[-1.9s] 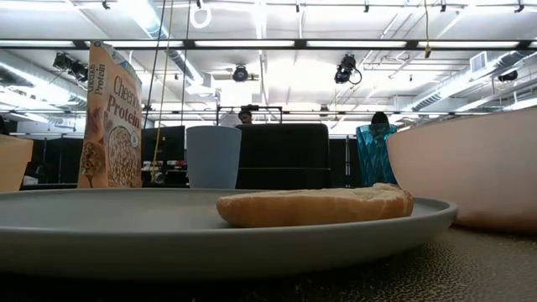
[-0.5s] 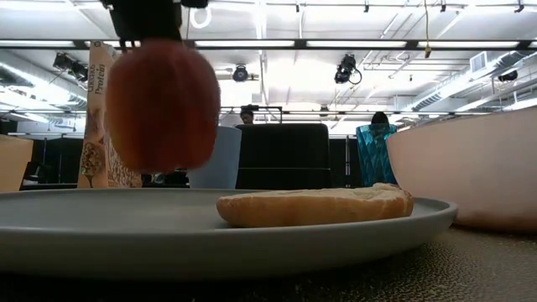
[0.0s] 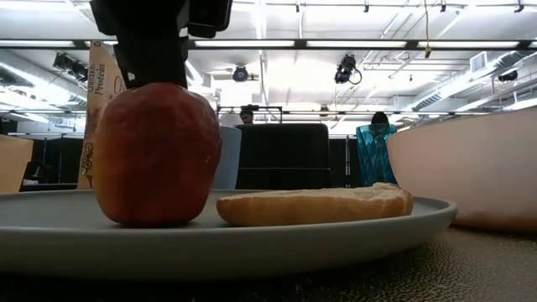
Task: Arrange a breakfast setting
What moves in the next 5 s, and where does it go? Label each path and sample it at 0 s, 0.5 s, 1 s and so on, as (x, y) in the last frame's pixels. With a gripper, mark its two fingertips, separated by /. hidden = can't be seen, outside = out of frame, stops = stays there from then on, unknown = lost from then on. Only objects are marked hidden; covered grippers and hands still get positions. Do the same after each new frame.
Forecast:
robot's left gripper: (175, 95)/(175, 91) (166, 93)/(166, 76) (164, 50)/(166, 8) (209, 6)/outside outside outside outside (208, 5)/outside stops
robot's right gripper: outside outside outside outside (313, 34)/(316, 41) (330, 55)/(335, 60) (348, 92)/(352, 96) (364, 101)/(368, 103) (365, 107)/(372, 109) (372, 119)/(379, 120) (373, 119)/(378, 120)

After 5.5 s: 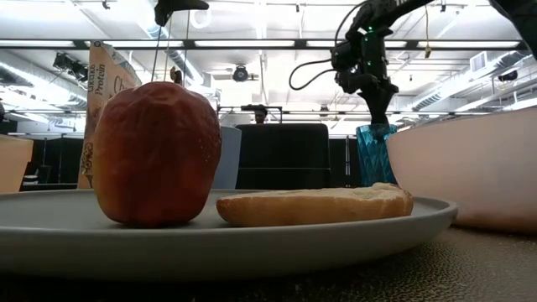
metal spoon: (378, 153) (376, 151) (373, 150) (370, 147) (369, 139) (373, 113) (378, 86) (363, 82) (349, 77) (373, 96) (396, 115)
robot's left gripper: (207, 7)/outside (207, 7)/outside (207, 7)/outside (205, 10)/outside (205, 10)/outside (205, 10)/outside (205, 10)/outside (207, 7)/outside outside outside outside
robot's right gripper: (373, 119)/(377, 119) (371, 118)/(374, 118) (371, 116)/(371, 116) (368, 116)/(369, 116) (367, 108)/(368, 108) (375, 85)/(375, 85) (388, 51)/(389, 51) (358, 22)/(358, 23) (341, 58)/(341, 59) (320, 60)/(320, 62) (303, 70)/(302, 72)

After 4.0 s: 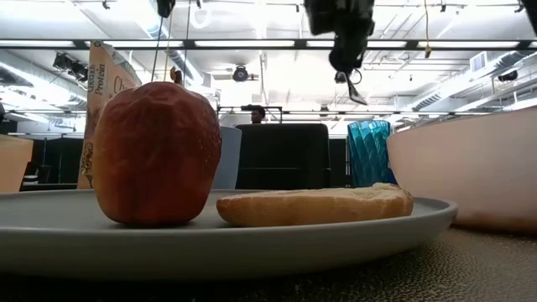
metal spoon: (349, 77) (373, 96) (396, 115) (420, 133) (373, 154) (357, 171) (378, 180) (388, 186) (398, 192) (426, 213) (431, 217)
robot's left gripper: outside outside outside stops
robot's right gripper: (341, 58)/(341, 59) (320, 60)/(320, 62) (303, 70)/(302, 72) (331, 109)/(330, 111) (317, 125)/(317, 126) (325, 128)/(324, 129) (338, 143)/(338, 145) (345, 148)/(344, 150) (344, 150)/(344, 152) (362, 148)/(361, 160) (351, 159)/(350, 169)

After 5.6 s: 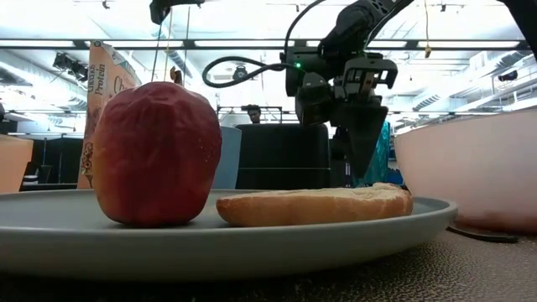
metal spoon: (431, 217) (431, 217) (453, 225) stops
robot's left gripper: (202, 2)/outside (202, 2)/outside (202, 2)/outside (202, 2)/outside (202, 2)/outside outside outside outside outside outside outside
robot's right gripper: (355, 161)/(353, 169) (357, 170)/(356, 176) (366, 165)/(365, 171) (355, 165)/(355, 169) (373, 174)/(371, 178) (364, 159)/(364, 162) (332, 117)/(333, 121) (331, 55)/(332, 59) outside outside outside

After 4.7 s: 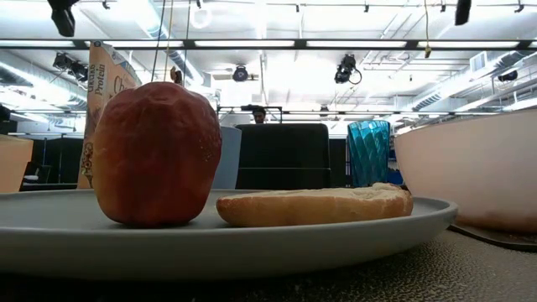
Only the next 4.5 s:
robot's left gripper: outside (123, 4)/outside (144, 46)/(140, 32) (149, 82)/(148, 68) (149, 88)/(148, 78) stops
robot's right gripper: outside outside/(429, 1) (415, 44)/(415, 45) (407, 101)/(408, 102) (404, 104)/(404, 105) stops

